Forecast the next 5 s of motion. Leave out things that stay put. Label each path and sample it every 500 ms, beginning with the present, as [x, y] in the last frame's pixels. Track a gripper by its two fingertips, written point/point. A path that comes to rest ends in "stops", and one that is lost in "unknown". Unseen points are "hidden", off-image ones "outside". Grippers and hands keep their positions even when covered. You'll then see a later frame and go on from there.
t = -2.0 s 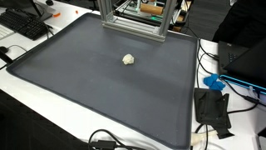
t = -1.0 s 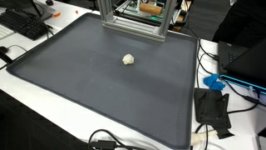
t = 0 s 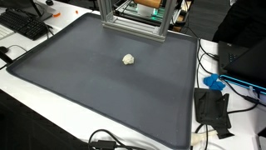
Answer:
wooden dough roller: [148, 1] [144, 9] [142, 20] [139, 30] [135, 40] [132, 46] [128, 50] [126, 52] [128, 52] [133, 50] [135, 50]
black robot gripper: outside outside outside [133, 3]/[151, 6] [130, 13]/[147, 16] [127, 22]/[142, 27] [125, 26]/[138, 31] [123, 27]/[136, 33] [125, 28]/[138, 33] [129, 27]/[143, 33] [131, 28]/[144, 33]

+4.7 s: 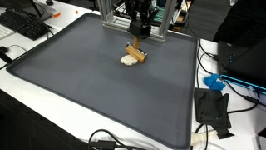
wooden dough roller: [136, 49] [134, 50] [131, 52] [126, 56] [125, 56] [128, 54] [130, 51] [131, 49] [130, 47] [128, 45] [131, 48]
black robot gripper: [132, 27]/[145, 33] [130, 28]/[144, 34] [128, 30]/[142, 36] [124, 32]/[138, 39] [123, 32]/[137, 38] [124, 31]/[139, 36] [126, 29]/[142, 34] [126, 28]/[142, 31] [123, 27]/[140, 29] [121, 26]/[138, 27] [122, 29]/[140, 28]

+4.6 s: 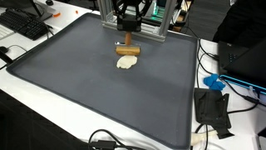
wooden dough roller: [128, 45] [131, 49] [135, 53] [138, 57] [140, 56] [138, 45] [138, 46] [135, 48] [131, 50] [127, 51] [122, 54]
black robot gripper: [120, 25]/[138, 26] [123, 30]/[140, 28] [126, 34]/[143, 31] [129, 38]/[146, 35] [130, 36]/[147, 34] [129, 21]/[148, 19] [130, 22]/[148, 23] [129, 26]/[144, 30] [127, 27]/[141, 33] [125, 29]/[137, 35] [121, 31]/[133, 38]

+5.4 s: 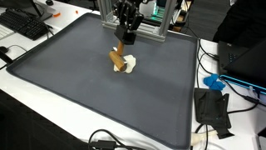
wooden dough roller: [118, 55] [125, 53] [132, 50] [134, 50] [127, 54] [121, 58] [120, 59] [126, 55] [133, 48] [134, 42] [134, 37]
black robot gripper: [119, 32]/[130, 39] [124, 30]/[136, 37] [129, 29]/[142, 34] [131, 29]/[144, 34] [126, 32]/[139, 38] [121, 35]/[134, 41] [119, 35]/[132, 42] [123, 32]/[137, 38] [129, 26]/[143, 31] [130, 19]/[144, 24] [130, 12]/[145, 17]

